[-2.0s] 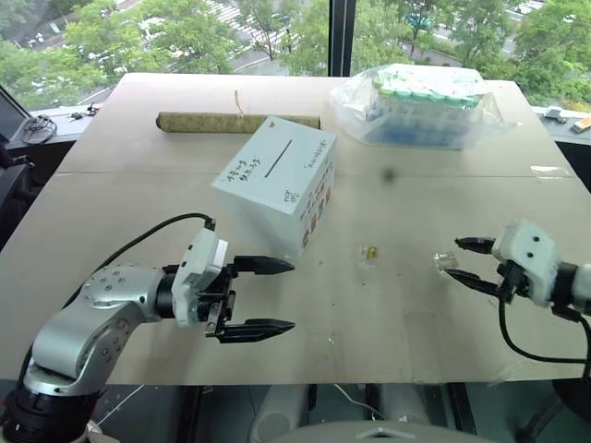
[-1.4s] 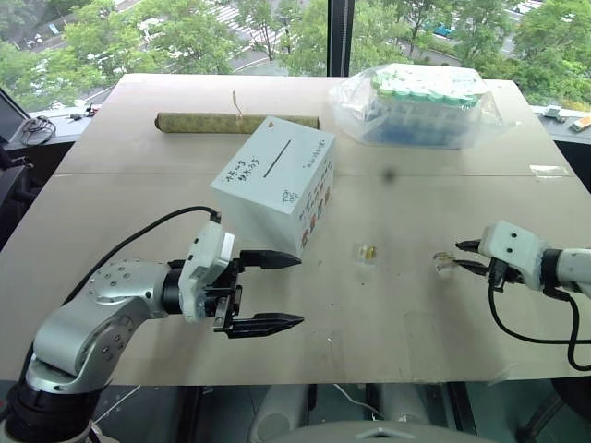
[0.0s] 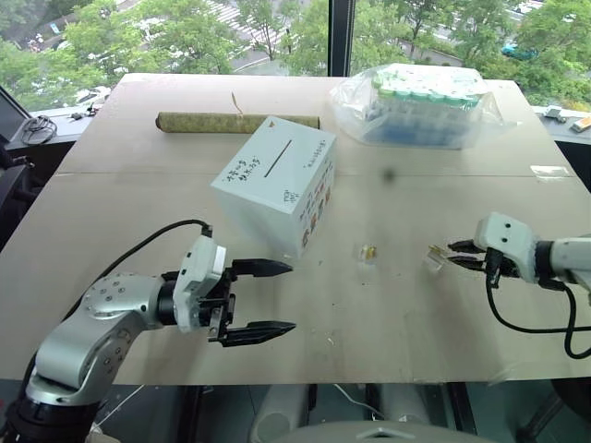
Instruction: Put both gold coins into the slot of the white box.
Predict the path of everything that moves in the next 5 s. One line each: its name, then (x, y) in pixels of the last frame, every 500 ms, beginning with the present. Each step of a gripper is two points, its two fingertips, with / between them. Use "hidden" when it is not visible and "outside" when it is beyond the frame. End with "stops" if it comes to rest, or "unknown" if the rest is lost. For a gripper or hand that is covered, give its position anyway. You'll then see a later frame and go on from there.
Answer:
gold coin: (437, 251) (437, 251) (437, 251) (436, 249) (436, 247) (436, 239) (415, 223) (359, 228) (352, 230) stops
left gripper: (293, 269)/(296, 326) (291, 271)/(294, 327) (291, 271)/(294, 327) (292, 270)/(295, 326) (293, 266)/(297, 322) (298, 259)/(303, 312) (317, 234)/(322, 274) (341, 222)/(344, 244) (348, 225)/(350, 238) stops
right gripper: (448, 246)/(447, 258) (444, 241)/(440, 258) (436, 244)/(435, 254) (435, 244)/(434, 251) (436, 243)/(435, 250) (434, 237)/(433, 243) (415, 220)/(411, 228) (360, 223)/(354, 233) stops

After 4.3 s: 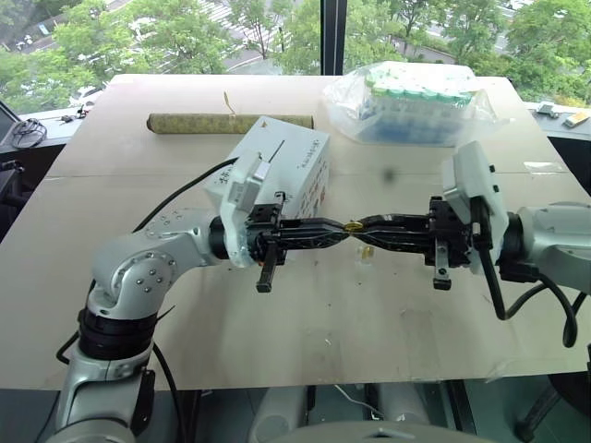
gold coin: (353, 226) (353, 227) (354, 227) (355, 228) (354, 230) (353, 231) (354, 230) (355, 228) (357, 221) (337, 191) (282, 147)
left gripper: (348, 229)/(349, 234) (349, 229)/(350, 235) (349, 230)/(350, 236) (350, 230)/(351, 237) (350, 232)/(351, 239) (350, 227)/(351, 240) (351, 228)/(352, 239) (352, 230)/(353, 237) (351, 222)/(352, 227) (331, 192)/(332, 196) (278, 150)/(280, 153)
right gripper: (356, 222)/(351, 234) (356, 223)/(351, 234) (357, 223)/(352, 235) (357, 224)/(352, 236) (357, 225)/(352, 237) (357, 226)/(351, 238) (357, 225)/(352, 238) (358, 223)/(353, 235) (372, 213)/(366, 239) (403, 199)/(396, 237) (427, 187)/(418, 228)

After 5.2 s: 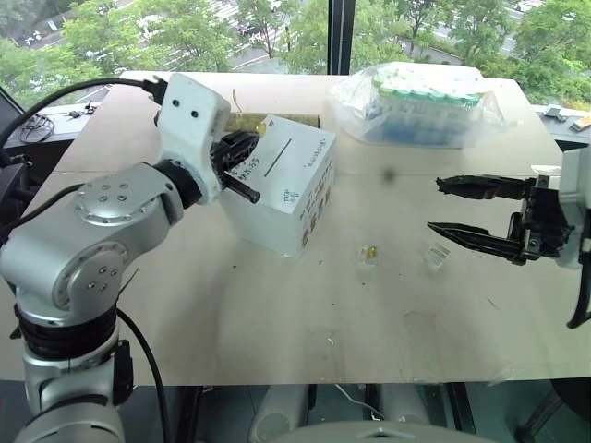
gold coin: (260, 130) (269, 144) (272, 151) (273, 153) (277, 154) hidden hidden hidden hidden hidden hidden
left gripper: (257, 134)/(260, 137) (265, 147)/(268, 150) (268, 155)/(271, 158) (270, 156)/(272, 159) (273, 158)/(276, 161) (273, 166)/(287, 176) (295, 207)/(312, 234) (292, 249)/(300, 285) (283, 259)/(288, 299) stops
right gripper: (437, 182)/(427, 224) (443, 163)/(433, 208) (448, 150)/(439, 198) (450, 153)/(440, 201) (456, 147)/(446, 195) (449, 155)/(438, 201) (407, 208)/(396, 234) (366, 239)/(361, 245) (366, 246)/(360, 252) stops

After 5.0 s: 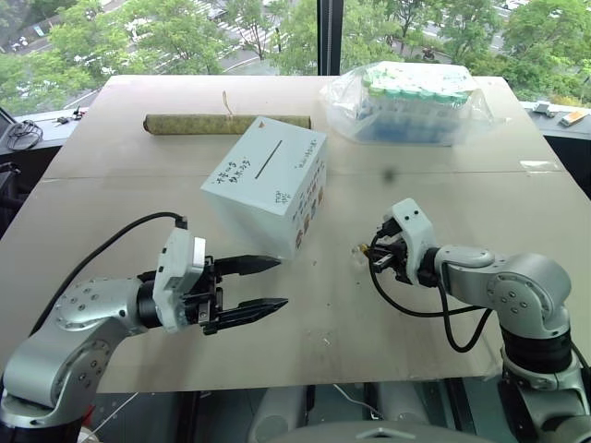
gold coin: (364, 249) (368, 246) (356, 236) (352, 255) (350, 255) (348, 255) (346, 246) (330, 202) (296, 145) (276, 144) (275, 148)
left gripper: (282, 261)/(288, 300) (283, 255)/(292, 291) (307, 236)/(312, 257) (331, 228)/(333, 245) (337, 240)/(337, 257) (347, 243)/(347, 261) (341, 243)/(342, 249) (324, 202)/(325, 205) (292, 146)/(294, 149) (274, 145)/(277, 148) (273, 149)/(275, 151)
right gripper: (368, 246)/(364, 252) (371, 243)/(368, 248) (361, 232)/(357, 241) (358, 249)/(355, 260) (355, 248)/(353, 261) (354, 249)/(352, 262) (358, 231)/(352, 268) (380, 193)/(366, 251) (427, 152)/(406, 214) (452, 149)/(432, 209) (452, 155)/(433, 214)

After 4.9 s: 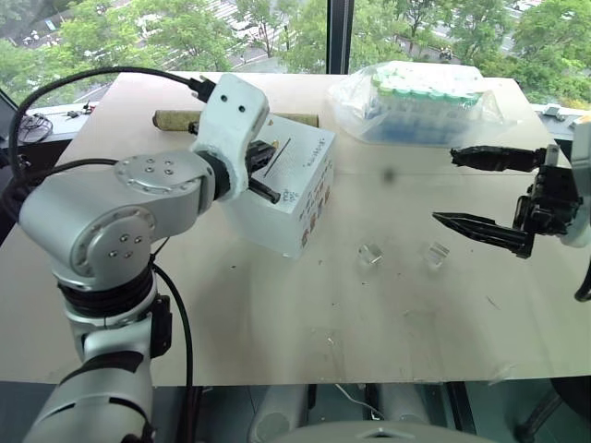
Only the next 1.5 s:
left gripper: (272, 148)/(275, 150) (273, 152)/(276, 155) (275, 157)/(278, 160) (273, 138)/(313, 162)
right gripper: (451, 155)/(432, 214) (455, 156)/(436, 215) (455, 165)/(437, 223) (459, 172)/(439, 227)

